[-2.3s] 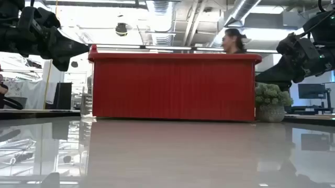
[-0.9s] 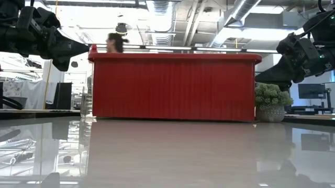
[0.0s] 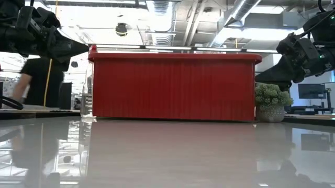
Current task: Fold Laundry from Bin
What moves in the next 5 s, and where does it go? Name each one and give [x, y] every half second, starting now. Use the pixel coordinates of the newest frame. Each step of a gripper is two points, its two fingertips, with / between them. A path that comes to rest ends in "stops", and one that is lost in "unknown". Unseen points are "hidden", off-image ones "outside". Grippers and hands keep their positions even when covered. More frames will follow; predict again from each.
robot's left gripper: [89, 49]/[89, 49] [88, 48]/[88, 48] [92, 51]/[92, 51] [93, 22]/[93, 22] [142, 5]/[142, 5] [189, 31]/[191, 33] [196, 60]/[195, 66] [192, 67]/[192, 69] [184, 47]/[184, 47] outside outside
robot's right gripper: [254, 86]/[254, 88] [254, 86]/[254, 88] [253, 84]/[253, 85] [239, 44]/[239, 46] [219, 30]/[220, 32] [223, 32]/[223, 35] [223, 29]/[223, 32] [224, 31]/[224, 33] [224, 30]/[224, 33] [219, 19]/[219, 22] [220, 13]/[219, 17]

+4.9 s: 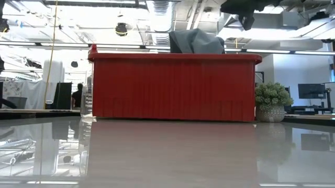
light blue jeans: [191, 67] [191, 67] [191, 67] [191, 65] [192, 53] [192, 41] [179, 47] [155, 57] [107, 70] [105, 74] [99, 76]
robot's left gripper: outside [178, 7]/outside [171, 34]/[176, 22] [172, 47]/[178, 35] [188, 31]/[190, 22] outside outside outside outside outside outside
robot's right gripper: [220, 13]/[219, 17] [222, 18]/[221, 21] [224, 17]/[223, 21] [224, 18]/[223, 21] [223, 17]/[222, 21] [227, 9]/[226, 13] outside outside outside outside outside

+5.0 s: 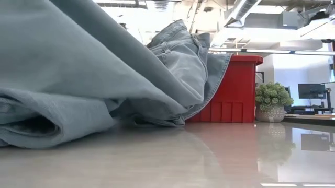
light blue jeans: [99, 76] [98, 76] [98, 76] [98, 76] [98, 76] [99, 74] [99, 71] [97, 66] [103, 73] [124, 79] [149, 84]
robot's left gripper: outside outside outside [150, 5]/outside [140, 40]/[142, 39] [132, 62]/[133, 63] [124, 69]/[124, 69] outside outside outside outside
robot's right gripper: outside outside/[247, 1] [260, 2]/[258, 7] [257, 1]/[254, 7] outside/[255, 5] outside/[255, 5] outside/[254, 5] [268, 0]/[265, 6] outside/[205, 9] [153, 29]/[156, 58] [113, 54]/[119, 88]

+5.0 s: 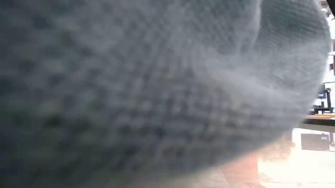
light blue jeans: [149, 84] [147, 84] [147, 84] [154, 87] [153, 88] [151, 75] [204, 65] [245, 66] [253, 71] [248, 73] [241, 73]
robot's left gripper: outside outside outside outside [1, 21]/outside [34, 30]/[13, 11] [71, 13]/outside outside outside outside outside
robot's right gripper: [113, 54]/[119, 88] [150, 46]/[152, 78] [135, 11]/[135, 41] [101, 107]/[104, 119] [134, 126]/[135, 127] [159, 32]/[159, 34] outside outside outside outside outside

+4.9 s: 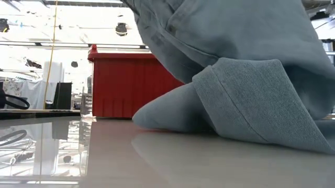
light blue jeans: [243, 73] [238, 72] [238, 72] [249, 75] [267, 81] [270, 57] [267, 57] [267, 58] [264, 62] [228, 59] [192, 54]
robot's right gripper: outside outside [210, 7]/[200, 27] outside outside outside outside outside outside outside outside

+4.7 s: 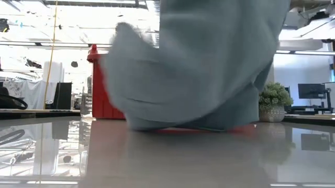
light blue jeans: [196, 52] [189, 55] [167, 57] [194, 61] [235, 65] [261, 67] [237, 68] [220, 71] [224, 76] [230, 80] [238, 84]
robot's left gripper: outside outside outside outside outside [182, 4]/[183, 2] [108, 20]/[108, 19] [94, 5]/[94, 4] [112, 25]/[112, 25] [144, 21]/[144, 21] outside
robot's right gripper: outside outside outside outside outside outside/[256, 6] outside/[232, 3] [176, 12]/[164, 33] [146, 15]/[130, 35] [141, 4]/[122, 23] outside/[148, 3]

